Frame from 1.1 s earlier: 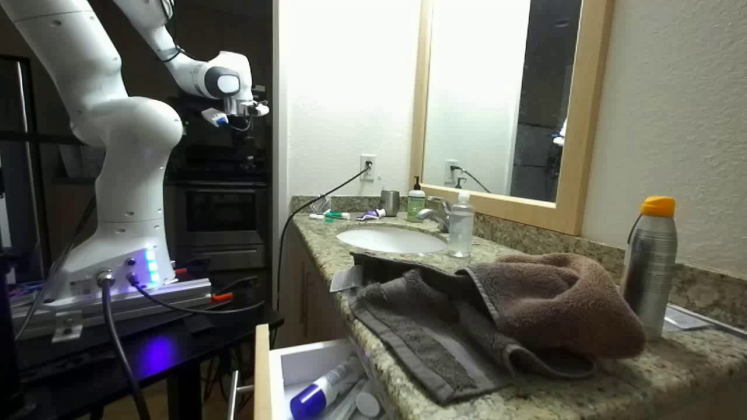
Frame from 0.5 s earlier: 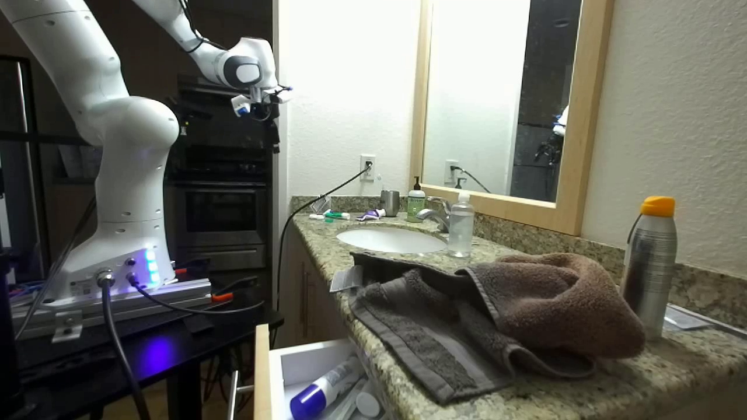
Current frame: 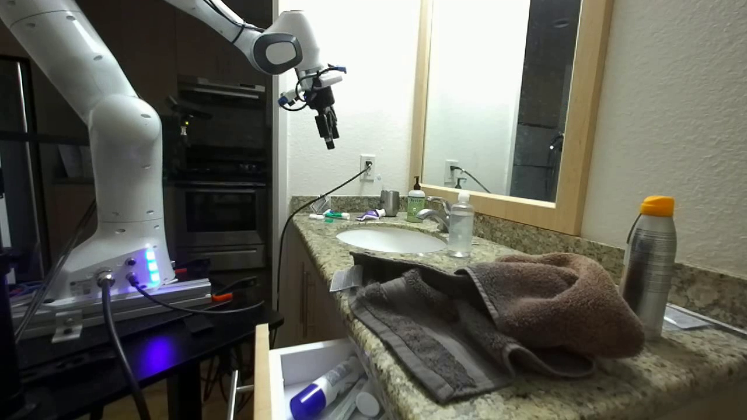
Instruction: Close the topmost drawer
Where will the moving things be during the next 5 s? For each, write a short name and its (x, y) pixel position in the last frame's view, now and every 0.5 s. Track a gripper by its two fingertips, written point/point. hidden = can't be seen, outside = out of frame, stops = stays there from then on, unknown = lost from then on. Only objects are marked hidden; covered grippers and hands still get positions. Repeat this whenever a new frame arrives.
gripper: (332, 148)/(335, 138) (336, 149)/(340, 139) (358, 152)/(371, 141) (380, 189)/(405, 173) (382, 188)/(410, 171) (377, 195)/(423, 174) (324, 249)/(385, 238) (324, 241)/(386, 232) (304, 297)/(368, 301) (208, 389)/outside outside

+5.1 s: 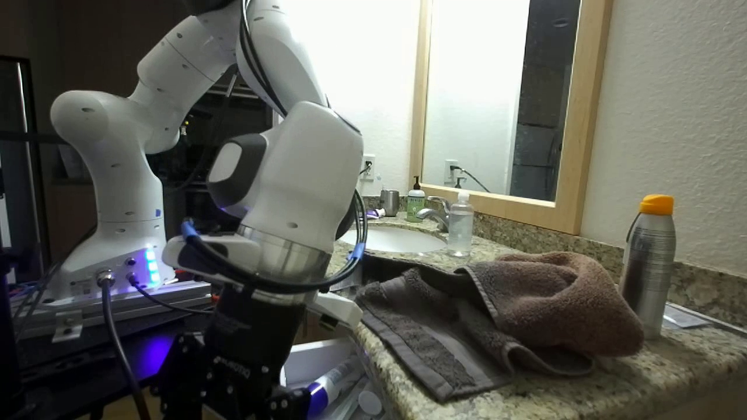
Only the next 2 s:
white drawer with wooden front: (317, 390) hidden hidden hidden (366, 390)
gripper: outside outside outside outside (113, 417)/outside

